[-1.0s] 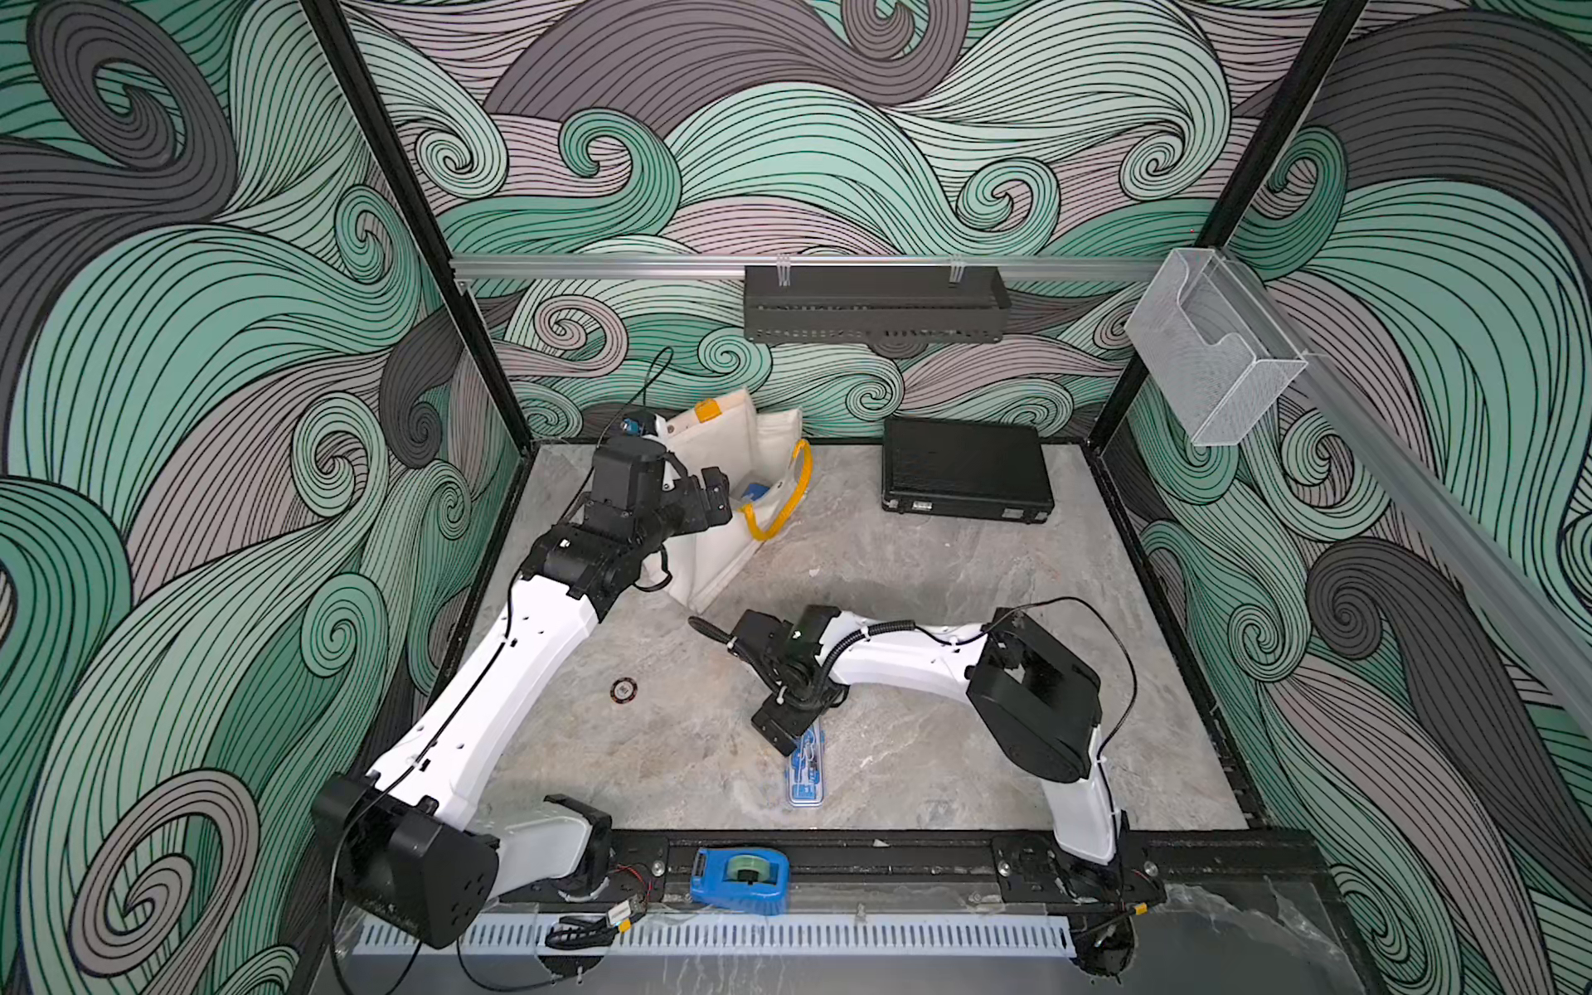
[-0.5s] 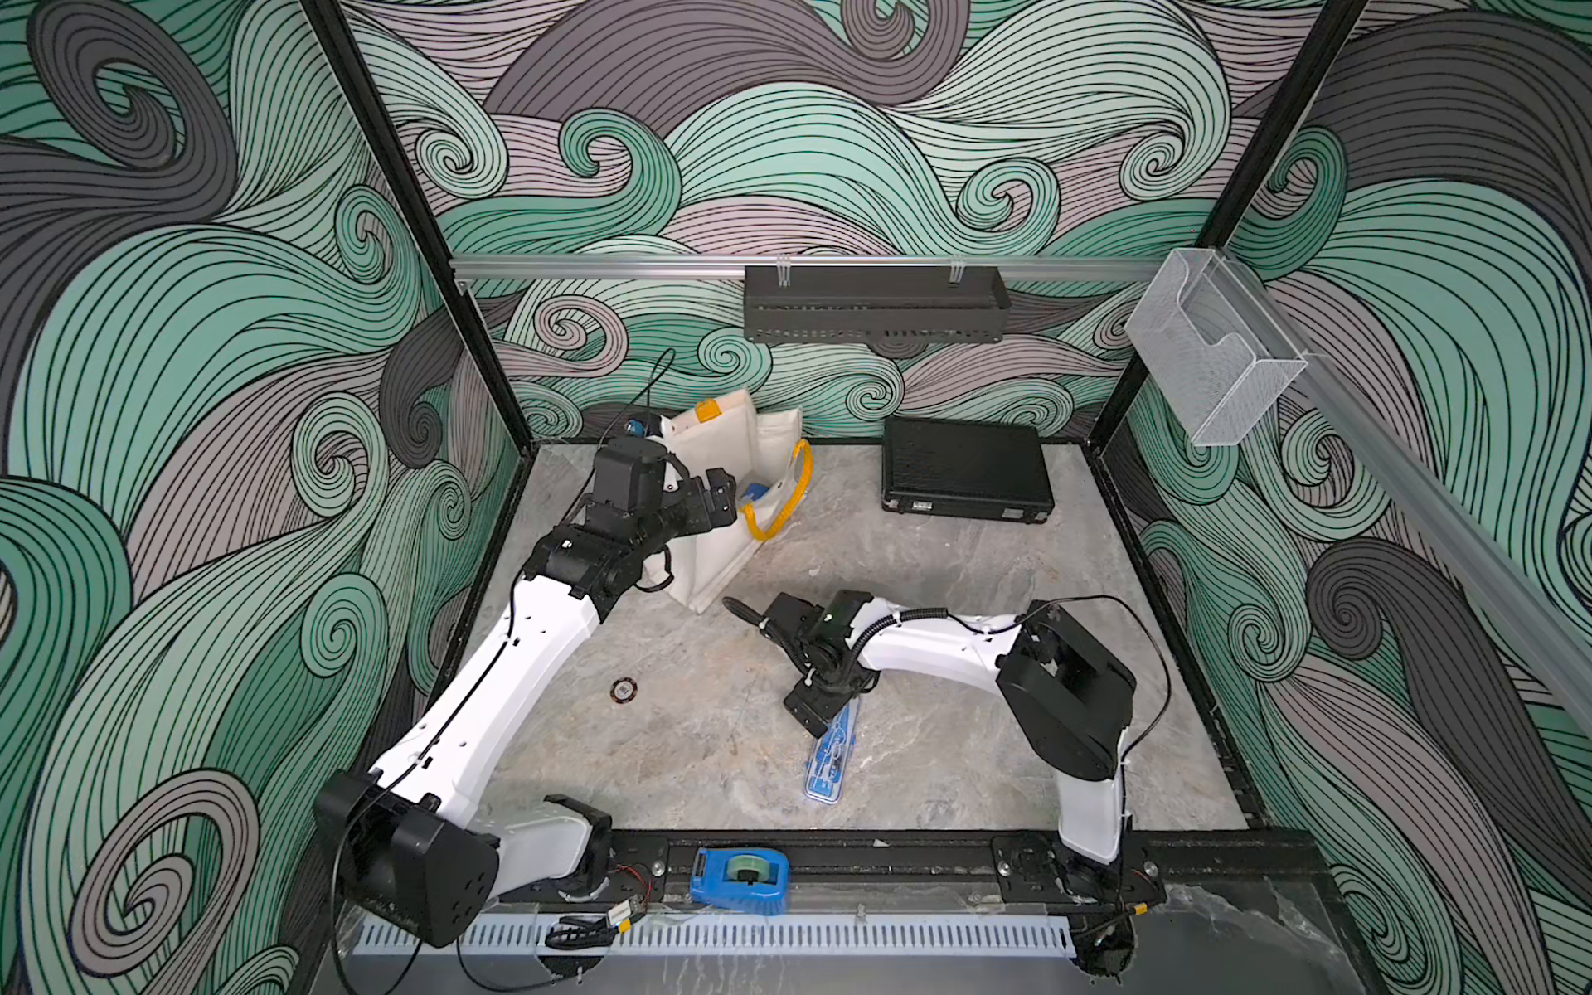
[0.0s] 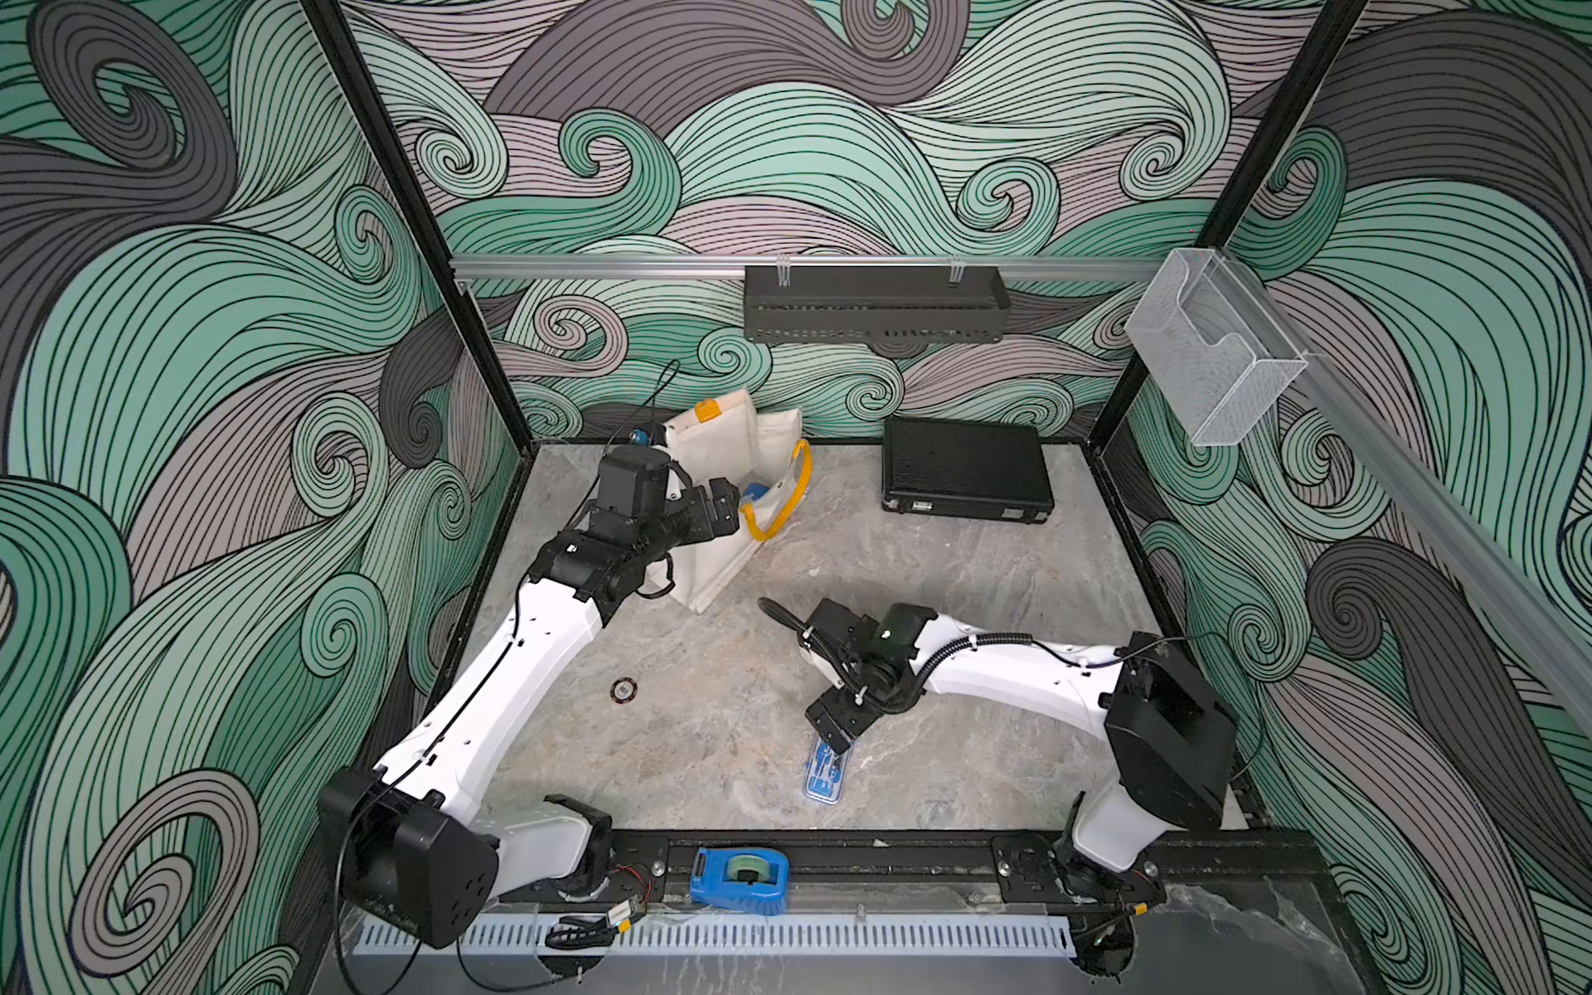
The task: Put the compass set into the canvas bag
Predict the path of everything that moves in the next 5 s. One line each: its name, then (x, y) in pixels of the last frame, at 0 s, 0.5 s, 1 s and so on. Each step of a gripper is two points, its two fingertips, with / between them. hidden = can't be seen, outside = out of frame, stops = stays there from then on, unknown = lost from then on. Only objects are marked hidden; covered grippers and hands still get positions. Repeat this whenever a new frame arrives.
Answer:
blue compass set case: (831, 751) (827, 749) (812, 746) (786, 739) (784, 739) (796, 726) (826, 684) (836, 626) (832, 606) stops
left gripper: (736, 527)/(731, 485) (736, 532)/(731, 490) (734, 532)/(729, 490) (733, 533)/(728, 491) (724, 542)/(719, 500) (716, 547)/(714, 505) (726, 552)/(729, 510) (774, 567)/(785, 529) (813, 580)/(818, 542) (823, 582)/(826, 545) (828, 587)/(831, 555)
right gripper: (811, 724)/(841, 754) (817, 779)/(849, 804) (796, 779)/(819, 803) (766, 746)/(789, 759) (761, 739)/(791, 756) (766, 724)/(793, 744) (799, 674)/(821, 696) (821, 626)/(844, 649) (822, 613)/(846, 635) stops

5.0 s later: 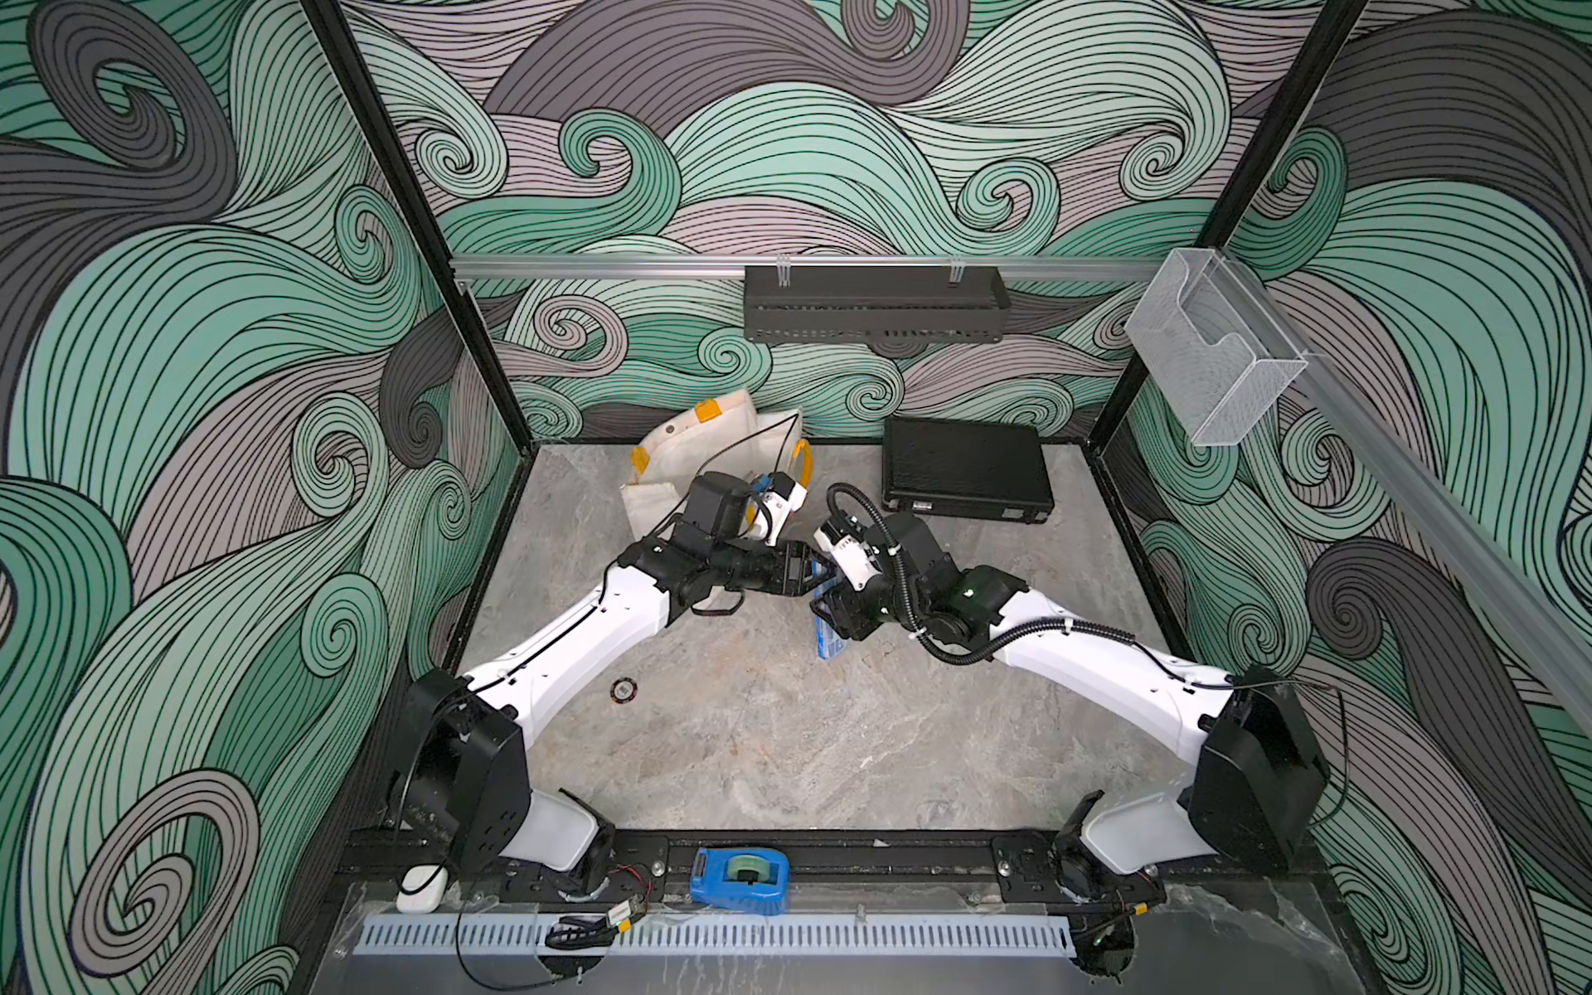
blue compass set case: (828, 607) (828, 604) (831, 604) (828, 567) (751, 415) (711, 483) (716, 502) stops
left gripper: (828, 587)/(831, 555) (826, 580)/(828, 562) (828, 577)/(828, 565) (818, 540)/(818, 527) (736, 398)/(734, 386) (714, 463)/(709, 448) (724, 470)/(721, 435) (701, 473)/(694, 430) (668, 544)/(662, 503) (652, 581)/(647, 544) (649, 595)/(644, 562)
right gripper: (816, 612)/(843, 637) (816, 609)/(843, 634) (808, 607)/(838, 637) (848, 567)/(871, 609) (888, 557)/(898, 599) (886, 570)/(893, 612) (903, 562)/(905, 604) (938, 547)/(938, 590) (968, 556)/(966, 595) (985, 562)/(980, 598) (992, 565)/(985, 601)

